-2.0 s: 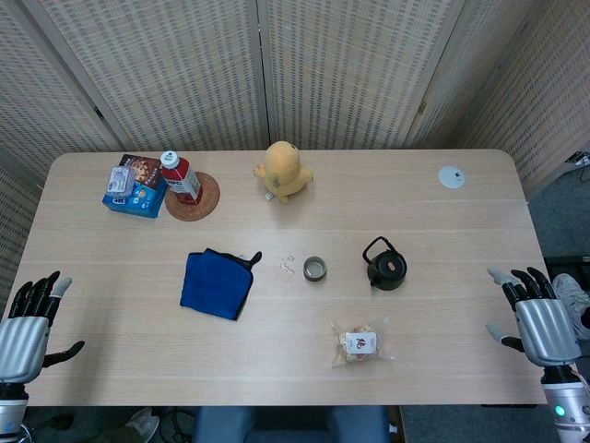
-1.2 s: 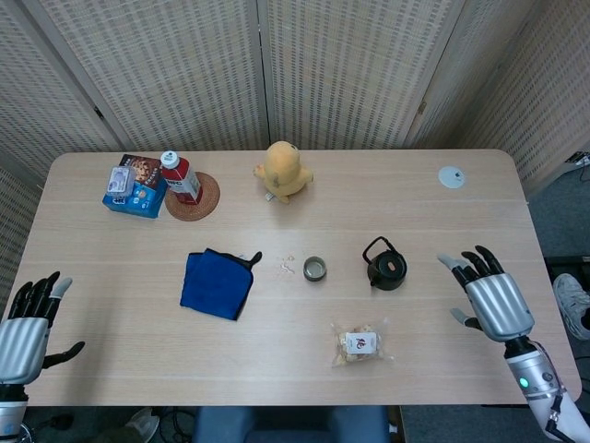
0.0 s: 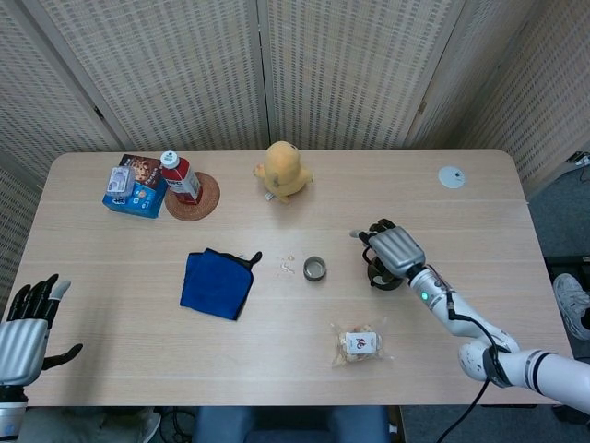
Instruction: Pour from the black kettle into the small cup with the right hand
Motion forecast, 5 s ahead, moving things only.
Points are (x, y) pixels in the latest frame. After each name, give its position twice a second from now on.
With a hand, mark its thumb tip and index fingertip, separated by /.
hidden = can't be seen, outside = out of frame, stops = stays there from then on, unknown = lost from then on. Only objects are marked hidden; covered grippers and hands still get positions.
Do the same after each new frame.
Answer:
black kettle: (386, 267) (386, 268) (389, 271) (390, 272) (392, 275) (398, 280) (400, 280) (399, 279) (389, 270) (380, 257) (380, 256)
left robot hand: (82, 345)/(69, 281) (80, 344)/(67, 281) (79, 344)/(66, 281) (77, 344)/(65, 281) (77, 344)/(64, 282) (77, 346)/(62, 282) (77, 347)/(62, 283) (74, 349)/(58, 285) (70, 351)/(53, 288) stops
right robot hand: (373, 279)/(350, 234) (369, 274)/(347, 232) (373, 276)/(351, 234) (377, 278)/(356, 235) (406, 292)/(380, 251) (419, 304)/(391, 256) (443, 293)/(418, 240) (434, 291)/(409, 239) (410, 288)/(381, 239) (395, 280)/(367, 230) (400, 283)/(375, 235)

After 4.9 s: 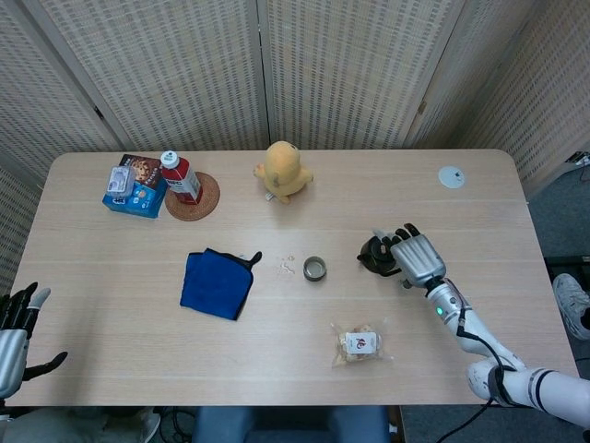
black kettle: (380, 256) (380, 256) (380, 256) (380, 256) (380, 256) (380, 256) (381, 256) (383, 258) (386, 261) (385, 264) (384, 269)
right robot hand: (400, 281)/(373, 232) (401, 287)/(380, 243) (397, 289)/(382, 251) (386, 289)/(383, 255) (383, 287)/(384, 256) (383, 291)/(384, 259) (385, 296)/(386, 263) (388, 302)/(389, 268) (394, 303)/(392, 271) (381, 295)/(387, 272) (372, 287)/(387, 269)

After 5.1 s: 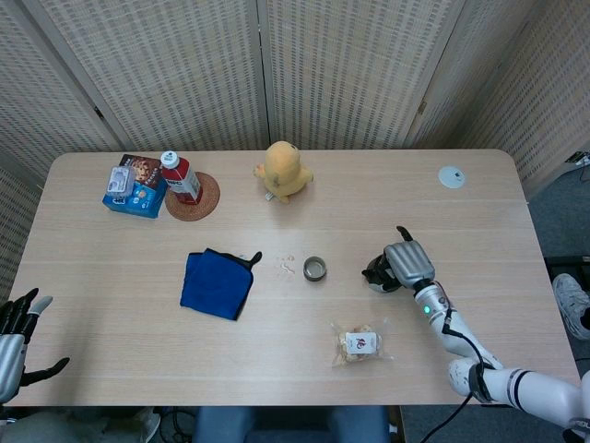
black kettle: (384, 270) (382, 273) (380, 274) (372, 269) (354, 261) (339, 253) (335, 248) (336, 246) (338, 243) (340, 241) (344, 238)
left robot hand: (69, 359)/(52, 297) (66, 360)/(49, 298) (65, 361)/(46, 299) (64, 361)/(45, 299) (60, 363)/(42, 301) (55, 366)/(34, 305) (53, 368)/(32, 307) (53, 369)/(30, 308) stops
right robot hand: (371, 285)/(387, 269) (364, 283)/(384, 266) (362, 273)/(381, 265) (357, 262)/(373, 259) (335, 257)/(350, 251) (318, 255)/(330, 248) (312, 253)/(323, 245) (309, 260)/(318, 247) stops

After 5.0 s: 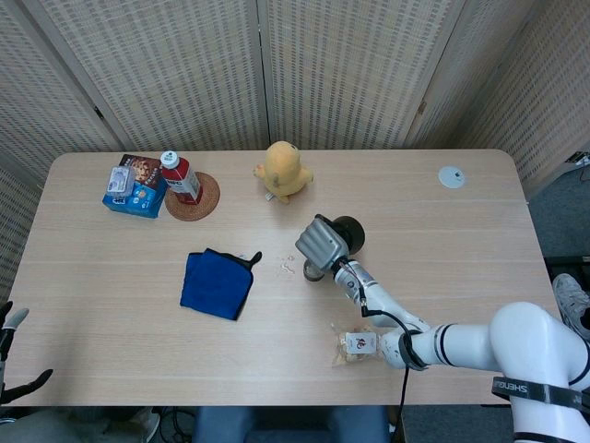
black kettle: (344, 238) (343, 239) (341, 242) (340, 247) (360, 247) (389, 253) (387, 261) stops
left robot hand: (52, 370)/(28, 309) (51, 371)/(26, 310) (51, 372)/(26, 311) (53, 371)/(29, 310) (63, 368)/(43, 306) (73, 365)/(56, 303) (76, 364)/(60, 302) stops
right robot hand: (311, 263)/(319, 246) (310, 264)/(318, 247) (309, 261)/(318, 246) (311, 257)/(324, 246) (338, 244)/(353, 240) (372, 247)/(387, 246) (373, 256)/(390, 254) (373, 263)/(391, 257) (375, 266)/(392, 259) (377, 271)/(389, 257) (379, 275)/(382, 247)

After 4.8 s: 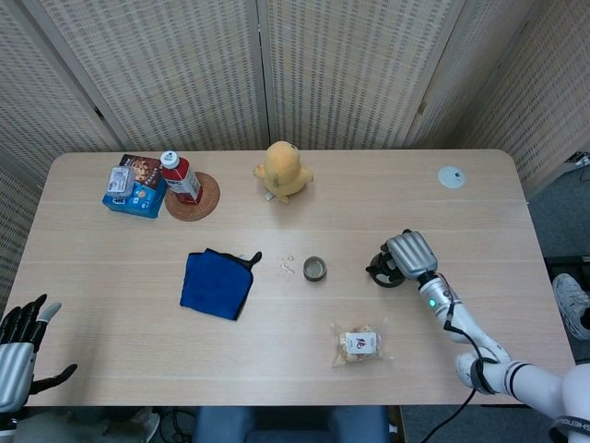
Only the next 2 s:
left robot hand: (77, 365)/(61, 304) (77, 363)/(61, 301) (80, 359)/(65, 297) (90, 351)/(77, 289) (99, 346)/(88, 284)
right robot hand: (377, 276)/(384, 252) (381, 275)/(379, 239) (402, 276)/(396, 231) (449, 292)/(449, 239) (477, 311)/(484, 255)

